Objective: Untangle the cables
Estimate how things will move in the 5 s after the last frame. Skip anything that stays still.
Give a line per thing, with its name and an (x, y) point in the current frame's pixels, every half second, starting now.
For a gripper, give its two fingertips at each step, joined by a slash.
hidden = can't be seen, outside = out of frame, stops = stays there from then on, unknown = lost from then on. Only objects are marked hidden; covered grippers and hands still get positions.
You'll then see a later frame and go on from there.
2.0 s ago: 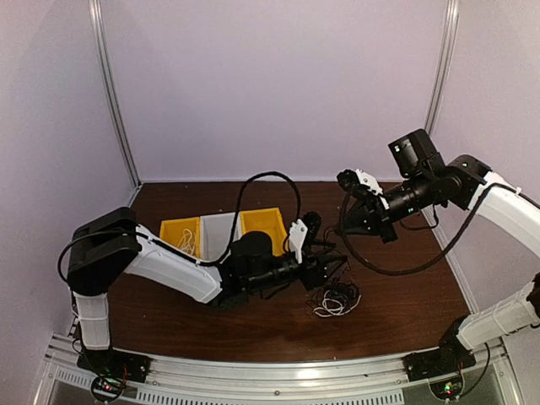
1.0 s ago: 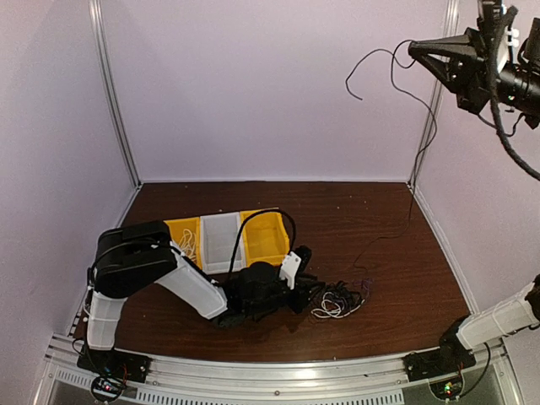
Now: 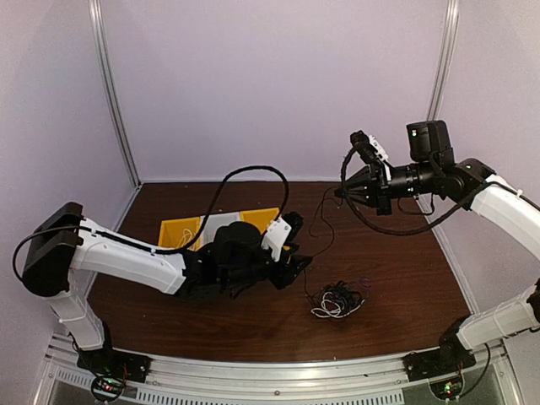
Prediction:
thin black cable: (320, 240) (320, 240) (321, 238) (281, 210) (252, 180) (235, 194) (220, 207) (208, 216) (222, 233) (223, 238) (224, 242)
robot's left gripper: (298, 247)/(310, 258) (304, 247)/(314, 258) (312, 259)/(312, 259) (277, 183)/(277, 183) (235, 140)/(235, 140) (226, 168)/(226, 168) (199, 176)/(199, 176) (192, 188)/(192, 188) (211, 214)/(211, 214) (222, 230)/(222, 230) (219, 235)/(219, 235)
robot's right gripper: (336, 192)/(336, 192) (336, 193)/(336, 193) (343, 190)/(343, 188) (345, 246)/(348, 233) (343, 251)/(345, 236) (345, 249)/(348, 234) stops

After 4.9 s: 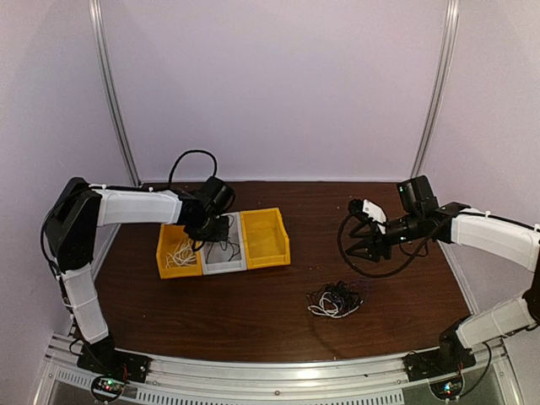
robot's left gripper: (216, 235)/(216, 235) (224, 242)/(224, 242) (226, 250)/(226, 250) (213, 239)/(226, 237) (208, 228)/(223, 228) (214, 226)/(224, 226) (281, 243)/(291, 248) (303, 283)/(312, 288) (315, 282)/(321, 286) (311, 287)/(317, 292) (314, 293)/(314, 293)
robot's right gripper: (346, 252)/(350, 236) (347, 254)/(350, 237) (347, 254)/(350, 238) (347, 255)/(350, 239) (347, 255)/(350, 239) (348, 255)/(350, 239) (345, 267)/(344, 252) (340, 300)/(338, 286) (345, 305)/(343, 291) stops

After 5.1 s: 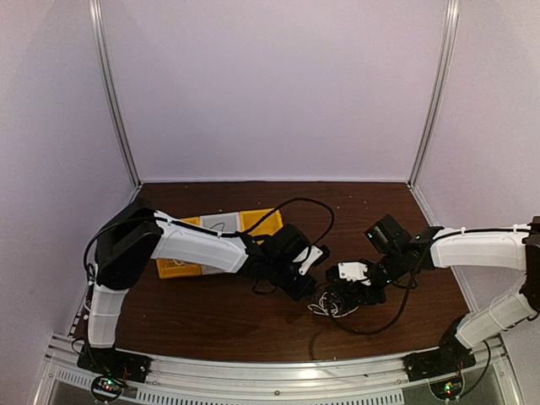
thin black cable: (334, 297) (304, 251) (238, 175) (156, 105) (211, 151) (267, 201) (262, 227) (220, 176) (191, 147) (212, 162) (224, 170)
white cable: (332, 307) (328, 305) (280, 257) (177, 210) (233, 288) (343, 303) (345, 303) (346, 306) (345, 309) stops
dark tangled cable bundle: (341, 296) (341, 296) (340, 296) (338, 293) (338, 287) stops
robot's left gripper: (313, 292)/(313, 292) (292, 219)/(292, 219) (215, 80)/(215, 80) (117, 24)/(117, 24) (195, 64)/(195, 64) (243, 162)/(243, 162) (235, 176)/(235, 176) (226, 166)/(226, 166) (146, 66)/(146, 66) (194, 114)/(194, 114) (208, 122)/(208, 122)
robot's right gripper: (345, 305)/(343, 292) (344, 309)/(343, 300) (341, 306)/(340, 299) (340, 304)/(339, 298) (337, 275)/(337, 258) (337, 287)/(334, 269) (344, 306)/(340, 287) (338, 296)/(338, 296) (340, 299)/(340, 298) (338, 282)/(339, 269) (347, 279)/(350, 263)

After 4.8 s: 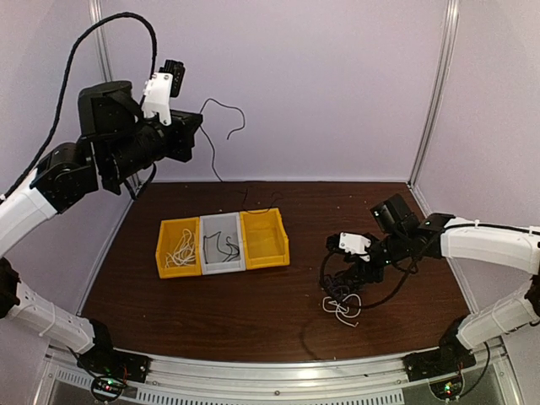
thin black cable: (231, 165) (215, 177) (221, 166) (219, 171) (223, 171) (219, 161) (209, 177) (205, 211) (214, 230) (222, 239) (224, 240)
robot's left gripper: (201, 119)/(201, 119) (201, 112)/(201, 112) (199, 121)/(199, 121) (185, 130)/(185, 130) (208, 112)/(208, 112) (196, 102)/(196, 102) (185, 116)/(185, 116) (186, 161)/(186, 161) (203, 192)/(203, 192) (212, 225)/(212, 225) (214, 221)/(214, 221)
robot's right gripper: (343, 277)/(345, 262) (348, 280)/(352, 264) (349, 279)/(353, 262) (349, 279)/(353, 263) (349, 280)/(353, 264) (349, 281)/(353, 264) (350, 281)/(353, 265) (350, 282)/(353, 266) (350, 285)/(353, 269) stops

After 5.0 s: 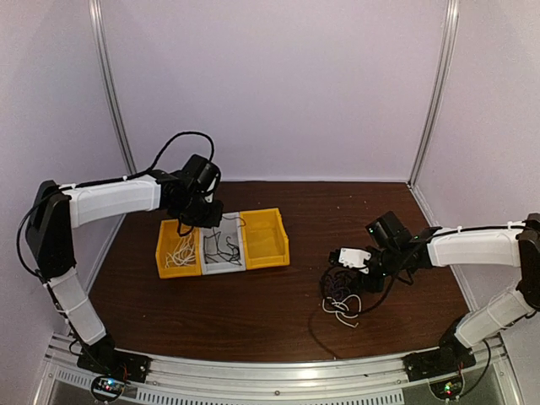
robot's left gripper: (214, 221)/(214, 221) (203, 218)/(203, 218) (200, 219)/(200, 219) (211, 221)/(211, 221) (219, 228)/(219, 228) (208, 217)/(217, 220) (215, 228)/(225, 237) (225, 249)/(231, 262) (221, 252)/(224, 260) (217, 246)/(217, 246) (222, 241)/(222, 241)

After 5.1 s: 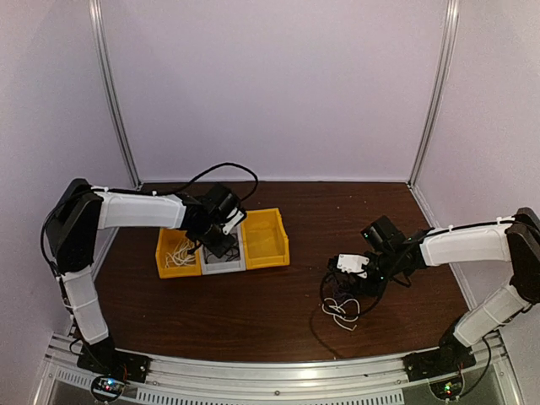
white cable: (341, 312) (341, 312) (341, 312) (341, 312) (340, 313) (338, 311) (330, 292) (326, 268) (321, 267) (305, 255) (252, 235)
robot's left gripper: (221, 245)/(221, 245) (213, 237)/(222, 243) (206, 219)/(220, 227) (218, 197)/(228, 206) (225, 206)/(234, 216) (226, 206)/(235, 216) (274, 240)/(282, 255) (314, 269)/(322, 284) (306, 255)/(317, 266) (295, 247)/(295, 247) (241, 211)/(241, 211)
robot's right gripper: (351, 293)/(354, 277) (352, 292)/(355, 276) (352, 272)/(356, 255) (349, 280)/(349, 269) (347, 318)/(343, 303) (341, 315)/(340, 309) (330, 275)/(330, 275) (336, 247)/(336, 247) (337, 246)/(337, 246) (341, 244)/(341, 244) (343, 242)/(343, 233)

